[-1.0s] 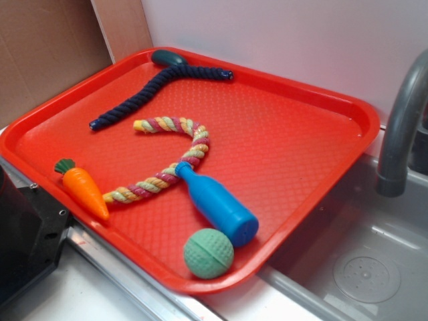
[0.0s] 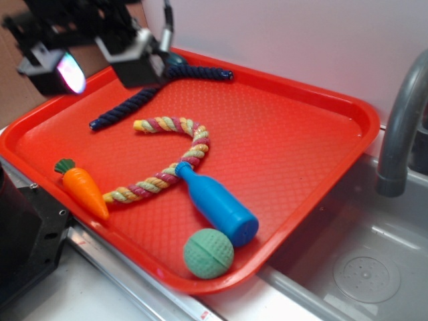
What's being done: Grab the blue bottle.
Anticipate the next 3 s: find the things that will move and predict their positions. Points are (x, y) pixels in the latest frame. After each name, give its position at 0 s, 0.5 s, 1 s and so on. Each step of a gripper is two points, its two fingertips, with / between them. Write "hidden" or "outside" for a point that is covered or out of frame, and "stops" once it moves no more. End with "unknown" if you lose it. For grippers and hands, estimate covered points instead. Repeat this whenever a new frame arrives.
blue plastic bottle: (219, 205) (219, 205) (219, 205) (220, 204) (223, 200) (163, 141) (80, 54)
green dimpled ball: (209, 253) (209, 253) (209, 253) (202, 251) (169, 239) (155, 231) (146, 223)
robot's right gripper: (82, 69)/(147, 57) (102, 89)/(165, 73) (146, 140)/(211, 133) (205, 185)/(268, 181) (207, 208)/(265, 209) (162, 139)/(206, 142) (72, 61)/(114, 66)

